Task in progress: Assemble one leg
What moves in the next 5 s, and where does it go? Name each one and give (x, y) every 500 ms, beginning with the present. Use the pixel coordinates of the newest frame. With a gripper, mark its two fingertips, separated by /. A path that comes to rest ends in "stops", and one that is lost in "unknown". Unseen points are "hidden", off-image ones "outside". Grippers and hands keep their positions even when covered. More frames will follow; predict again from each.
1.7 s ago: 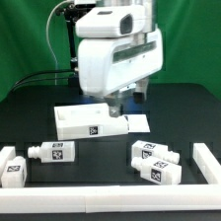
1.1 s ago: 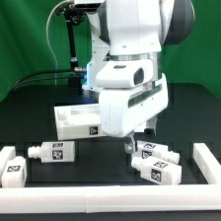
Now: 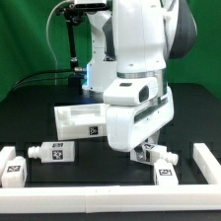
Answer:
white table leg: (153, 155) (168, 118) (172, 117) (181, 121) (184, 123) (184, 124) (184, 124) (184, 124) (184, 124) (184, 124) hidden
gripper: (144, 160)/(151, 154) (161, 121)/(167, 117) (165, 120)/(171, 117) (179, 123)/(185, 120) (176, 127)/(187, 121) (162, 108)/(179, 101) (158, 109)/(176, 101) (152, 113)/(177, 105) (152, 115)/(182, 109) (148, 122)/(181, 117) (142, 131)/(178, 127)

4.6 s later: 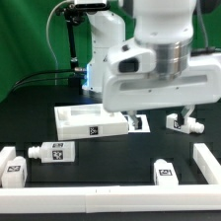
white table leg: (165, 174) (165, 174) (165, 174) (165, 174) (167, 174) (169, 161) (164, 130) (162, 129) (159, 126) (159, 132) (157, 132)
gripper: (142, 128)/(178, 124) (142, 131)/(178, 127) (139, 159)/(179, 152) (143, 165)/(183, 160) (151, 182)/(190, 177) (163, 177)/(180, 175) (156, 131)/(172, 130) (156, 130)/(171, 128) (150, 131)/(163, 130) (152, 133)/(165, 133) (149, 133)/(162, 133)

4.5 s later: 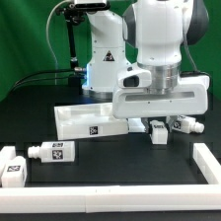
white square tabletop: (90, 121) (90, 121) (90, 121) (90, 121) (90, 121) (90, 121) (90, 121) (90, 121) (90, 121) (85, 121) (88, 115)
gripper: (152, 133)/(165, 133) (149, 133)/(162, 133) (147, 133)/(163, 132) (127, 105)/(157, 102) (123, 104)/(153, 101) (74, 106)/(102, 101) (66, 104)/(95, 100) (34, 115)/(62, 112) (36, 124)/(63, 122) (45, 123)/(53, 123) (52, 119)/(54, 119)

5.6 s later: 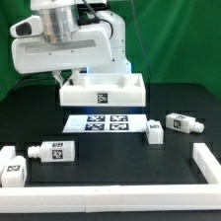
white square tabletop: (103, 90) (109, 97) (129, 113) (132, 121) (154, 157) (153, 158) (162, 169) stops
gripper: (67, 89)/(70, 89) (70, 93)/(72, 93) (83, 110)/(86, 110) (84, 113)/(87, 113) (104, 153)/(107, 153) (104, 154)/(107, 154) (110, 170)/(113, 170) (103, 170)/(121, 169) (122, 122)/(158, 119) (123, 124)/(159, 121) (147, 120)/(181, 119)

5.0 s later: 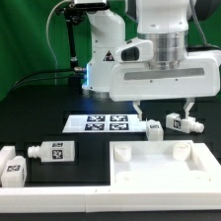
gripper: (147, 120)/(181, 119) (151, 123)/(184, 124) (165, 120)/(195, 124) (160, 121)/(194, 121) (153, 119)/(186, 118) (144, 115)/(177, 108) (141, 127)/(173, 126) (138, 125)/(169, 125) (145, 127)/(176, 127) (142, 133)/(172, 135) (148, 134)/(165, 134)

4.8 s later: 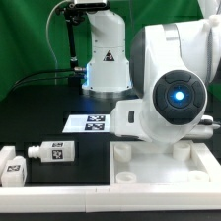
white table leg: hidden hidden (162, 112) (164, 110) (168, 113) (190, 118) (196, 124) (202, 144) (204, 149) (204, 151) (203, 152)
gripper: (143, 133)/(169, 135) (149, 133)/(162, 133) (152, 103)/(167, 102) (158, 110)/(173, 109) (160, 106)/(178, 105) (184, 105)/(204, 103) (185, 111)/(205, 109) (192, 132)/(211, 130) (195, 136)/(214, 134) (193, 134)/(212, 133) (193, 142)/(212, 141)

